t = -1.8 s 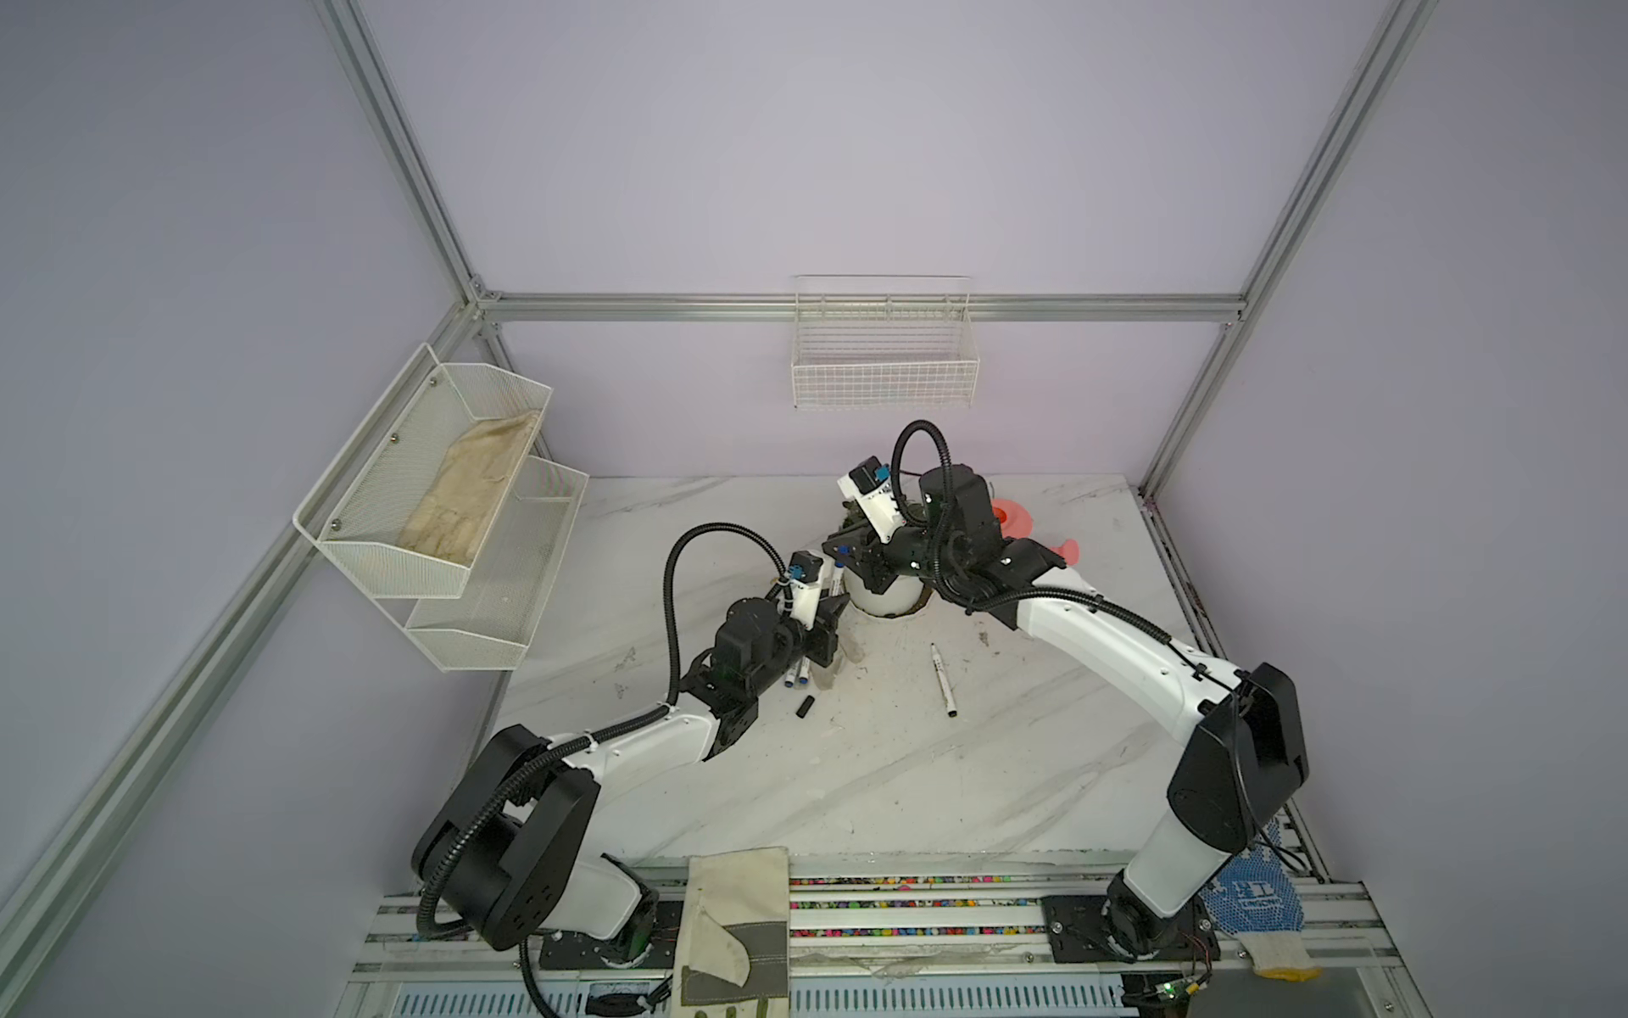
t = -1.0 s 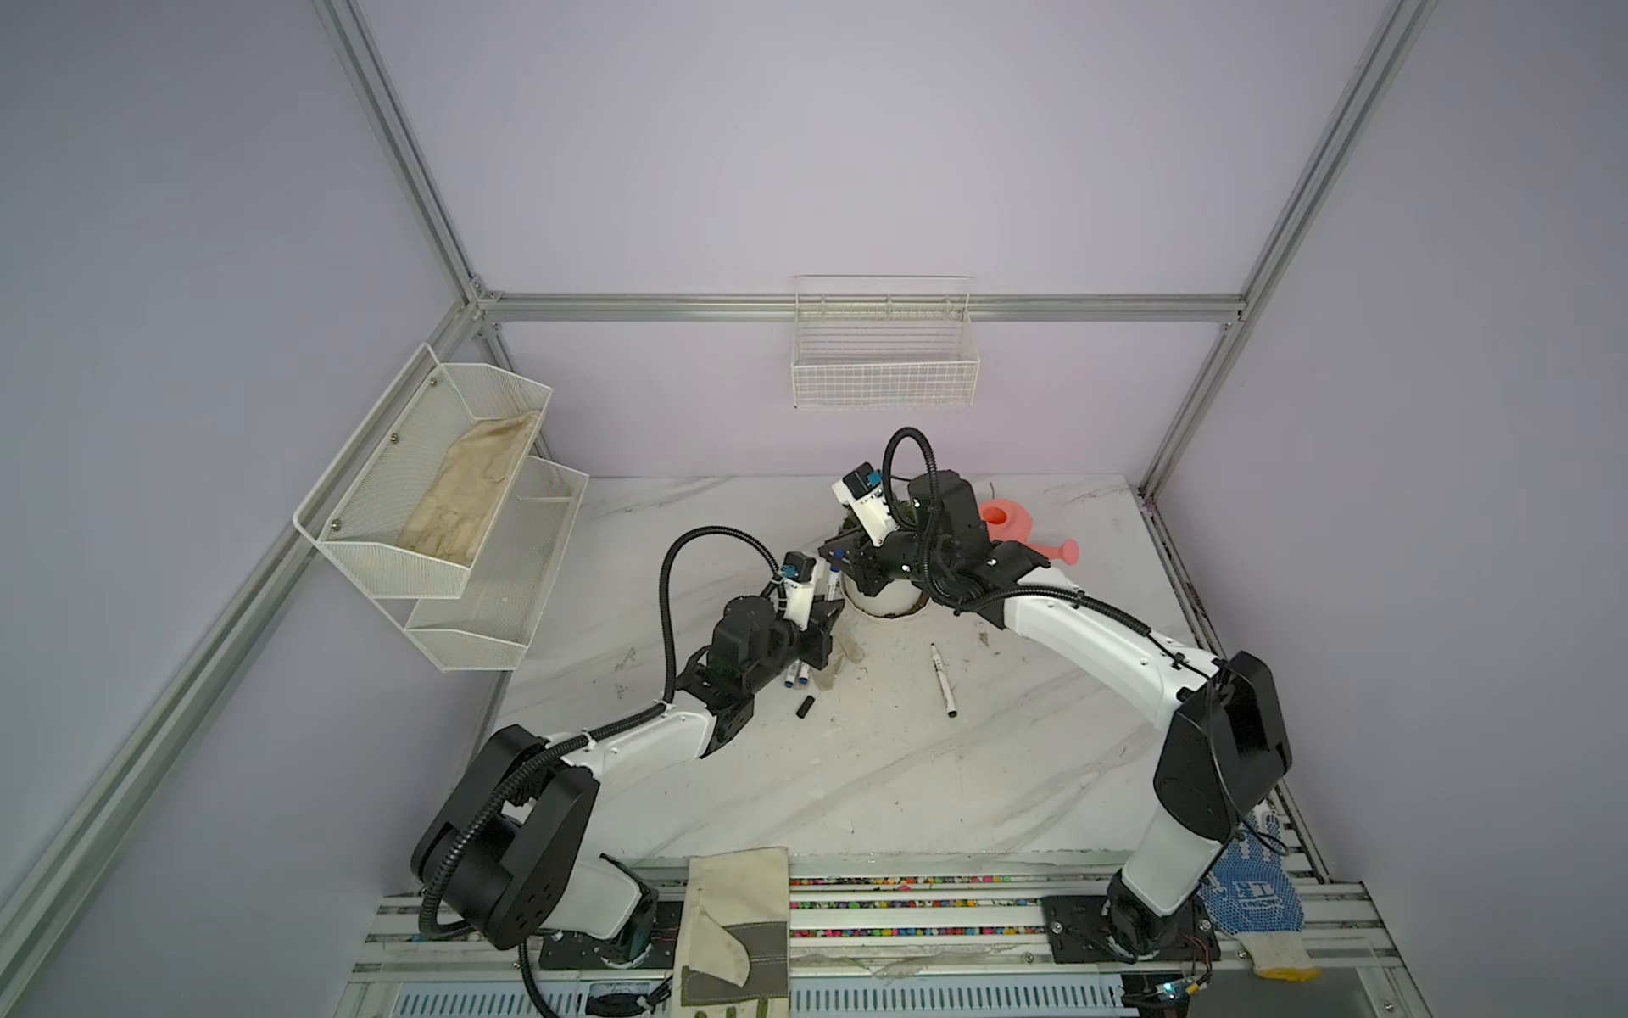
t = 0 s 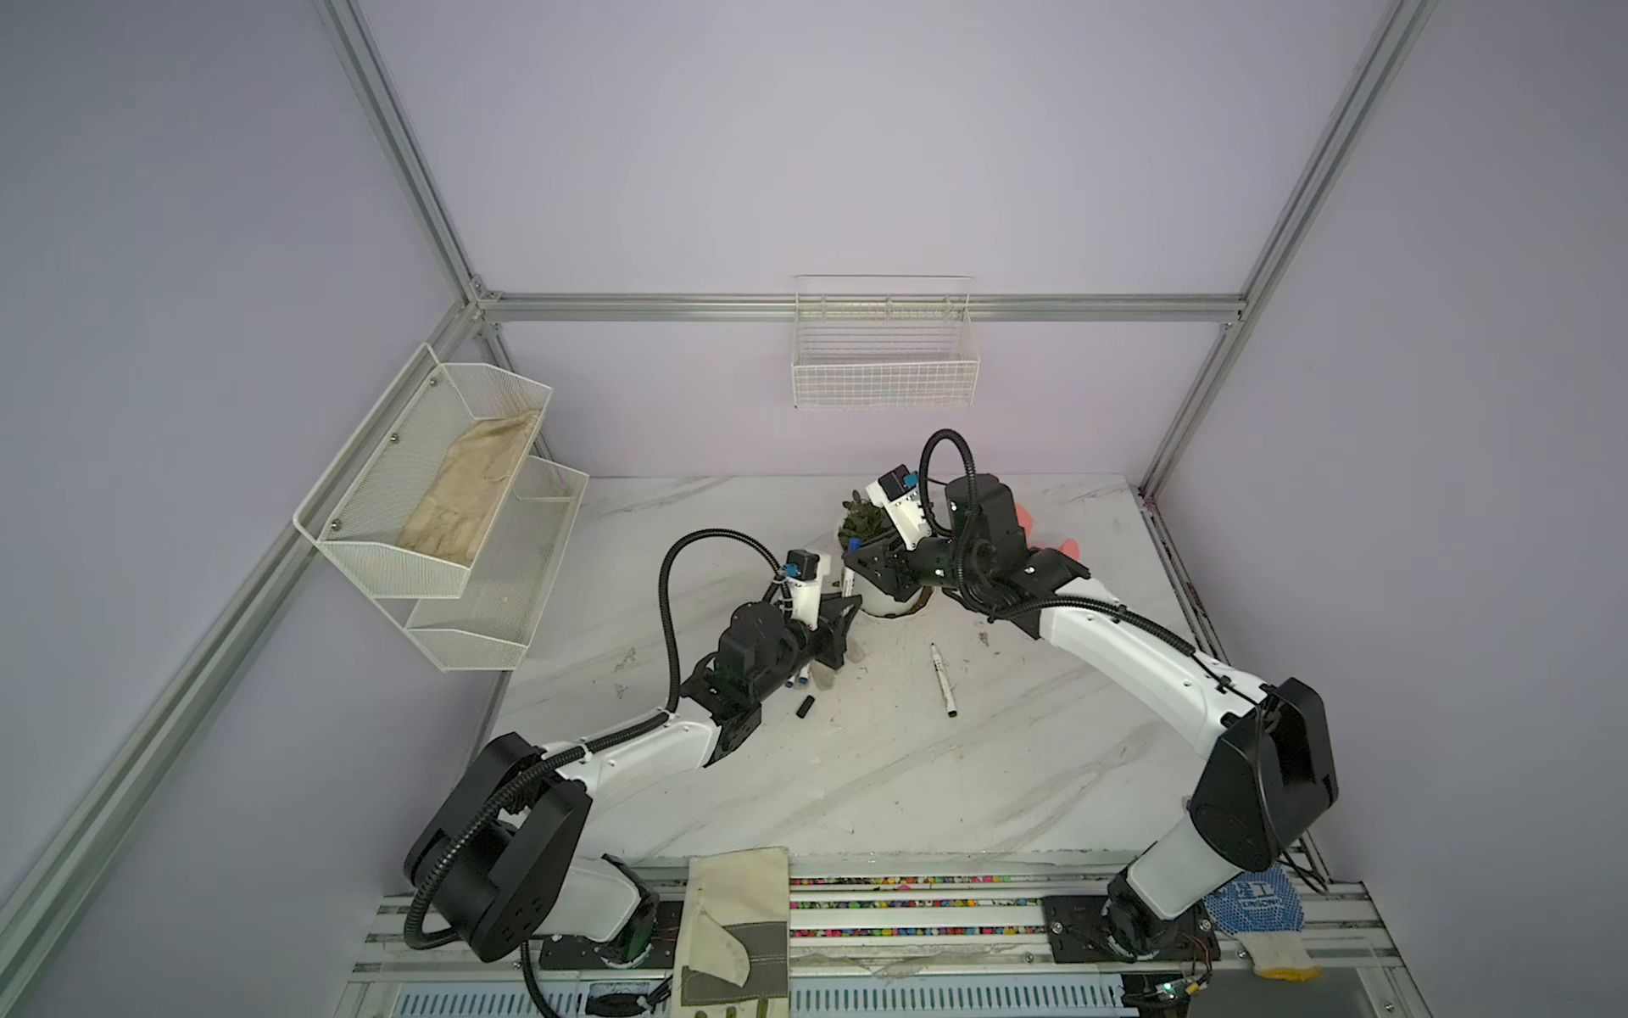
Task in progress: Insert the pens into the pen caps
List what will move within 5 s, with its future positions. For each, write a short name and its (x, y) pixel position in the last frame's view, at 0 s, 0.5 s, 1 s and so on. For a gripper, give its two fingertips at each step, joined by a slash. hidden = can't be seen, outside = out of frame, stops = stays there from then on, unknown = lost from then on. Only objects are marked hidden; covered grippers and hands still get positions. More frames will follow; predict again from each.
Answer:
white marker with blue tip: (845, 596) (768, 580) (771, 606) (770, 634) stops
blue pen cap: (852, 552) (761, 547) (773, 578) (780, 599) stops
robot's left gripper: (851, 595)/(856, 598) (779, 593)/(785, 592) (771, 624)/(777, 624) (772, 640)/(784, 641) (771, 639)/(795, 641) (765, 639)/(799, 642) (762, 619)/(798, 621) (710, 603)/(751, 588) (682, 611)/(725, 590) (669, 614)/(716, 591) (664, 617)/(712, 593)
robot's right gripper: (845, 560)/(856, 552) (881, 547)/(906, 536) (880, 555)/(904, 546) (882, 557)/(907, 549) (884, 561)/(908, 552) (885, 563)/(909, 554) (897, 611)/(921, 603) (829, 720)/(847, 692) (822, 719)/(836, 687) (812, 729)/(826, 696) (798, 724)/(813, 694)

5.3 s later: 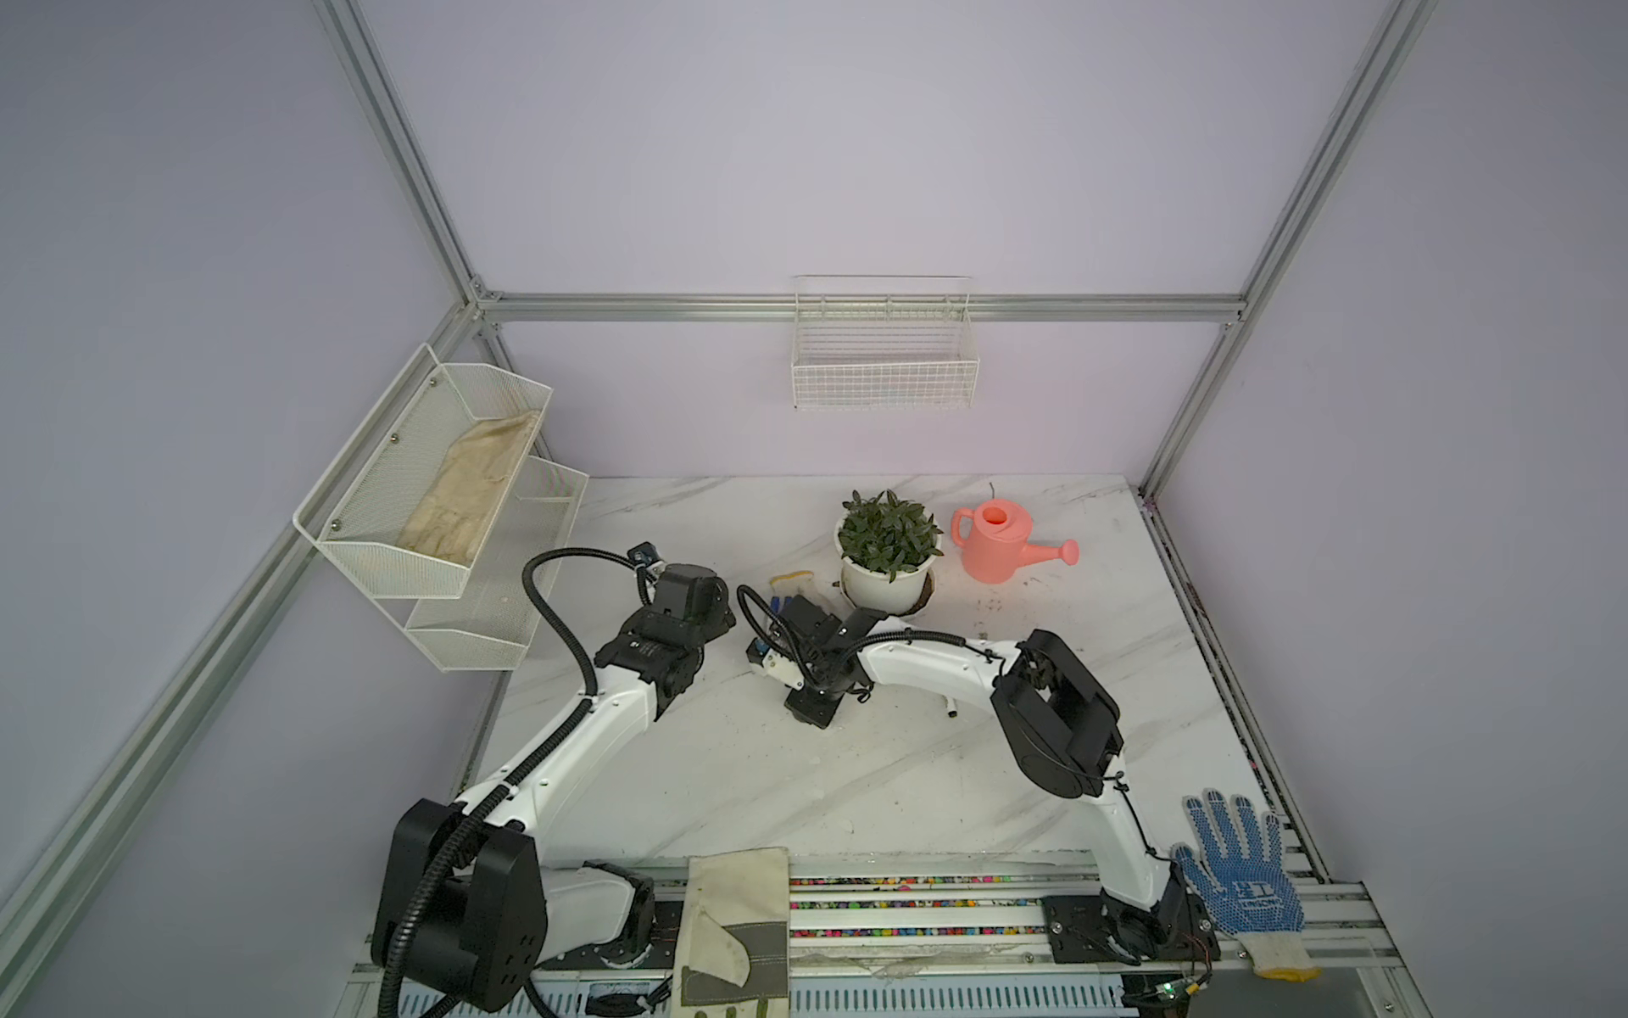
white marker with black tip: (941, 680) (941, 680) (941, 680) (941, 680) (941, 680) (935, 677) (887, 624) (871, 587) stops
robot's left gripper: (663, 619)/(711, 595) (674, 617)/(721, 595) (727, 630)/(777, 616) (739, 640)/(789, 630) (756, 642)/(805, 637) (771, 644)/(819, 644) (822, 593)/(864, 607) (851, 597)/(881, 612) (868, 606)/(887, 614) (882, 604)/(885, 605) (883, 618)/(887, 620)
robot's right gripper: (798, 719)/(809, 697) (822, 703)/(832, 684) (888, 668)/(902, 651) (896, 656)/(924, 635) (929, 663)/(952, 656) (926, 671)/(932, 669) (872, 600)/(877, 598) (857, 571)/(861, 569) (861, 567)/(864, 565) (872, 561)/(875, 559) (871, 564)/(877, 561)

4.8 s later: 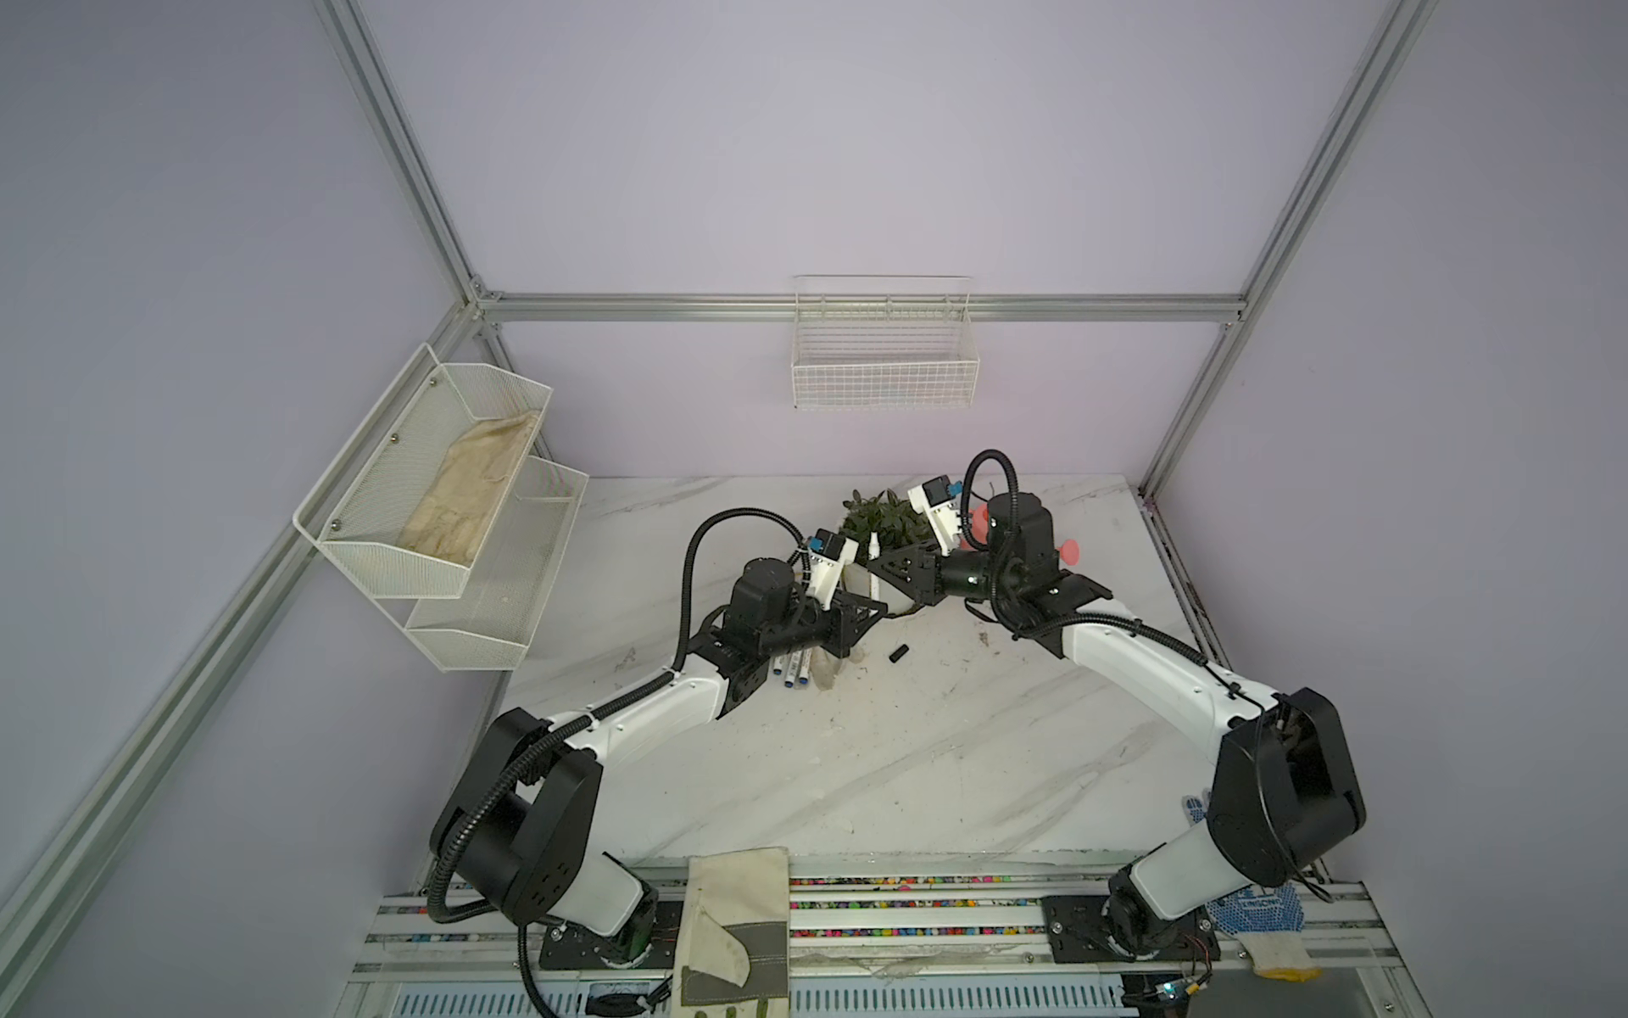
white marker with black tip: (875, 575) (885, 601) (883, 601) (880, 599) (875, 596) (866, 592) (831, 583) (794, 571) (786, 575) (791, 582) (803, 590)
robot's left gripper: (882, 608)/(886, 610) (889, 633)/(893, 636) (884, 629)/(888, 632) (877, 622)/(897, 635) (889, 598)/(902, 607) (892, 604)/(896, 607) (823, 579)/(829, 580) (800, 577)/(805, 577) (794, 575)/(800, 575) (797, 584)/(802, 585) (809, 592)/(814, 593)
robot's right gripper: (872, 562)/(877, 560) (871, 561)/(878, 558) (869, 574)/(875, 572) (870, 577)/(873, 576) (870, 578)/(873, 576) (870, 577)/(873, 576) (893, 624)/(911, 619) (884, 668)/(913, 661) (880, 660)/(910, 650) (894, 652)/(911, 647) (903, 646)/(910, 645)

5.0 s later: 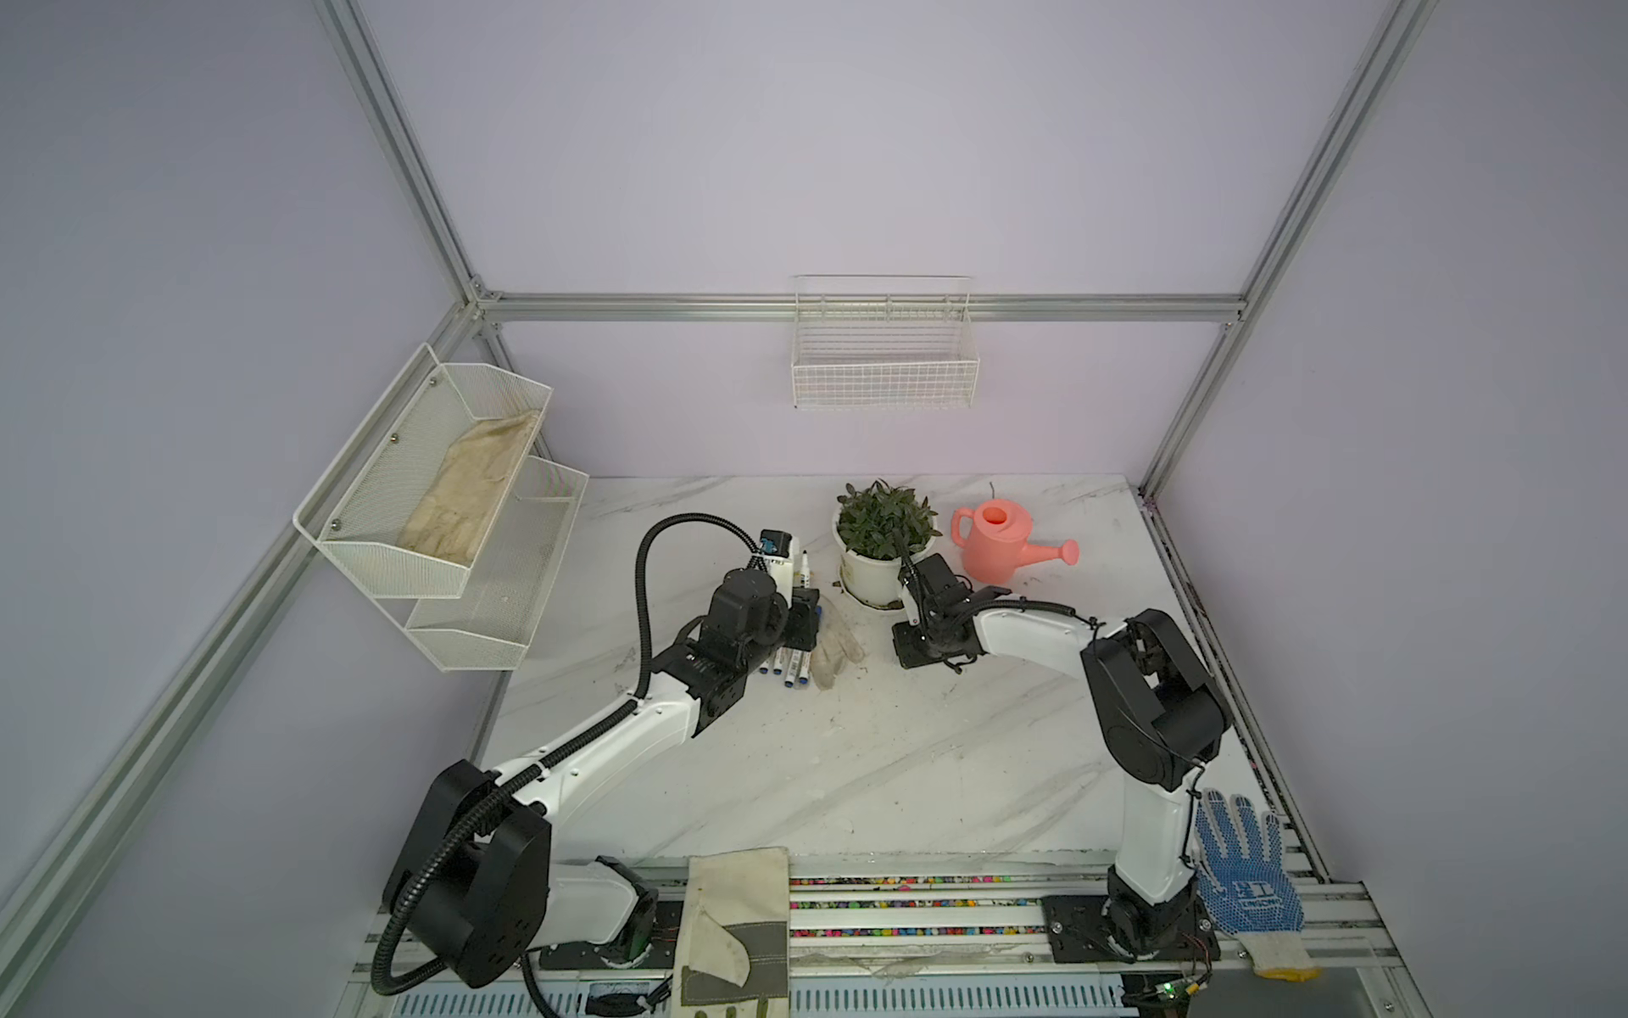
white marker with black tip: (804, 590) (825, 596) (847, 602) (860, 606) (860, 606) (863, 602) (858, 585) (854, 581) (864, 594) stops
robot's left gripper: (810, 593)/(816, 594) (848, 616)/(853, 618) (865, 611)/(870, 613) (868, 610)/(873, 613) (868, 610)/(873, 613) (871, 602)/(875, 604) (881, 575)/(885, 578) (876, 561)/(882, 565) (878, 580)/(883, 583) stops
robot's right gripper: (904, 648)/(911, 647) (887, 559)/(893, 557) (857, 563)/(860, 561) (864, 539)/(868, 537) (860, 559)/(864, 557) (861, 560)/(865, 557) (870, 542)/(873, 539) (882, 538)/(896, 525) (870, 521)/(883, 512) (860, 538)/(866, 533) (863, 547)/(866, 544)

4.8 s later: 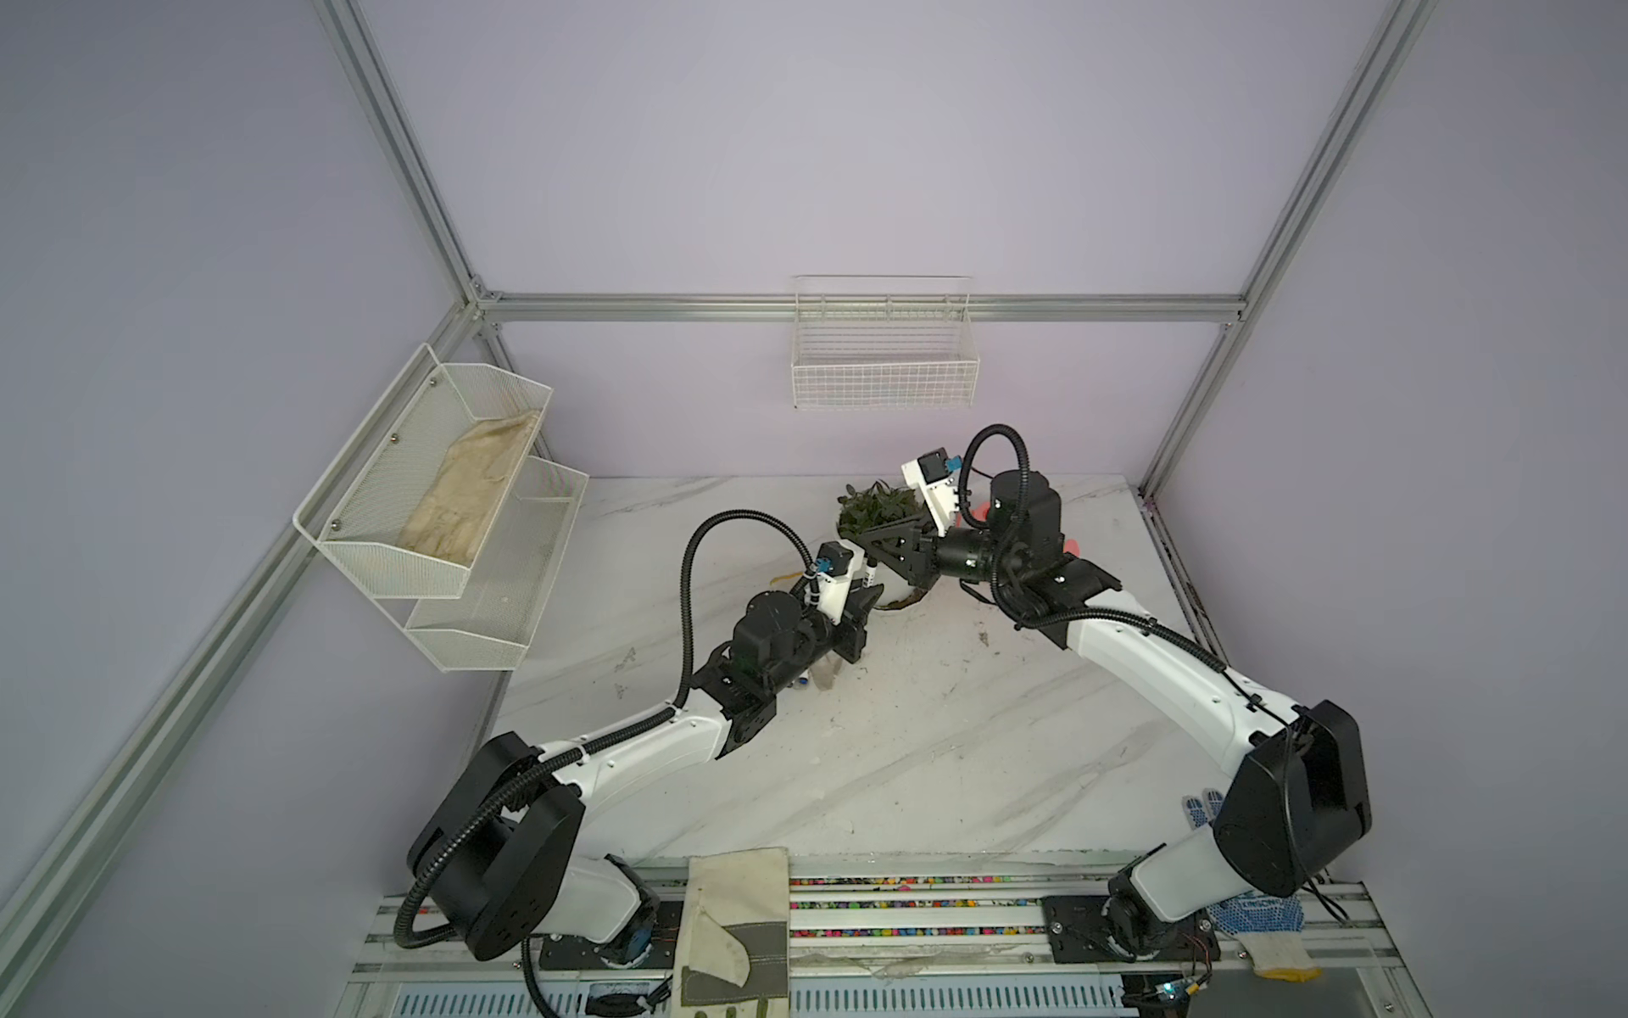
white marker with black tip: (865, 596) (859, 604) (855, 603) (851, 596) (844, 596) (839, 600) (838, 605) (833, 627) (834, 632) (834, 643) (832, 648)
black pen cap: (860, 542) (862, 563) (860, 565) (857, 558) (852, 557) (846, 562) (842, 569) (838, 596) (843, 604) (851, 615) (850, 618)
robot's left gripper: (876, 582)/(881, 586) (866, 600)/(871, 603) (864, 602)/(869, 605) (860, 578)/(864, 579) (855, 579)/(859, 581) (847, 580)/(852, 583) (848, 581)/(853, 583) (837, 630)/(842, 631) (836, 644)/(841, 645) (823, 647)/(844, 651) (785, 582)/(816, 582)
robot's right gripper: (859, 542)/(863, 539) (854, 564)/(857, 562) (860, 575)/(864, 572) (843, 556)/(848, 552) (844, 555)/(849, 551) (845, 551)/(850, 548) (889, 524)/(911, 512) (975, 493)/(998, 495) (943, 509)/(974, 510) (943, 515)/(975, 515) (1005, 546)/(1051, 558)

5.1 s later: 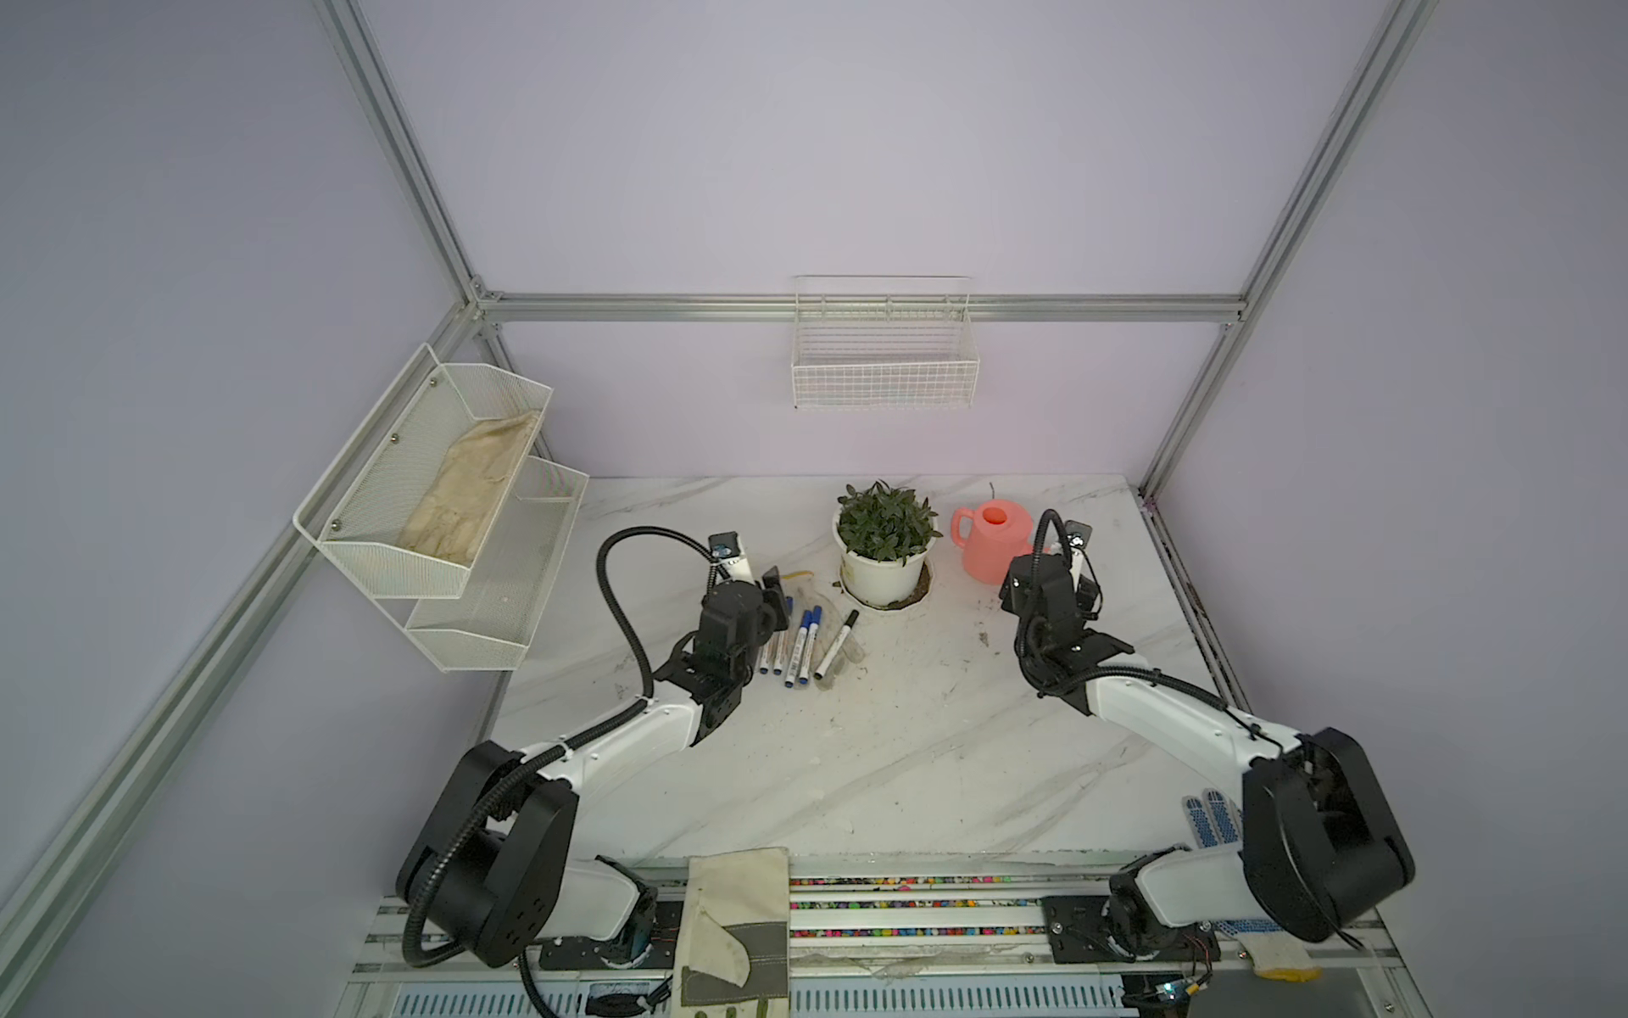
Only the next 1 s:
robot's left gripper: (745, 575)/(778, 571) (604, 614)/(667, 589) (606, 628)/(670, 614)
robot's right gripper: (1028, 559)/(1075, 575) (1044, 598)/(1106, 616) (1053, 576)/(1113, 592)

